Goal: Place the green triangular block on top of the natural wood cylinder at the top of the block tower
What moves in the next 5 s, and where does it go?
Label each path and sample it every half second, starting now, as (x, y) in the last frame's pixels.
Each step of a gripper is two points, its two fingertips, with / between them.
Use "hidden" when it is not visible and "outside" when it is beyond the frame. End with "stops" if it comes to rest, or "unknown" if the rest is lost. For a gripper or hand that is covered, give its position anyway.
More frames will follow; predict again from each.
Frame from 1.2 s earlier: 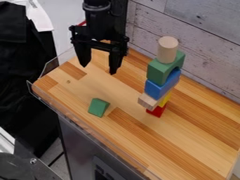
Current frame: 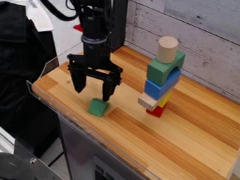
green triangular block: (99, 107) (99, 107) (99, 108) (102, 89) (107, 57) (121, 26) (139, 12) (149, 19) (155, 20) (165, 29) (168, 33)
black robot gripper: (79, 92)/(105, 101) (81, 101)/(107, 109) (83, 110)/(107, 118) (88, 97)/(109, 103) (93, 68)/(114, 74) (107, 38)/(128, 44) (124, 23)/(145, 31) (132, 29)/(154, 38) (139, 30)/(160, 39) (148, 37)/(169, 45) outside

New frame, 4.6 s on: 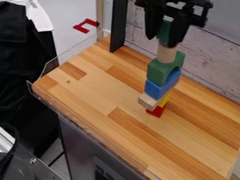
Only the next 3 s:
black robot gripper: (150, 39)/(171, 48) outside outside outside (89, 6)/(124, 11) (82, 20)/(114, 28) (81, 25)/(113, 33)

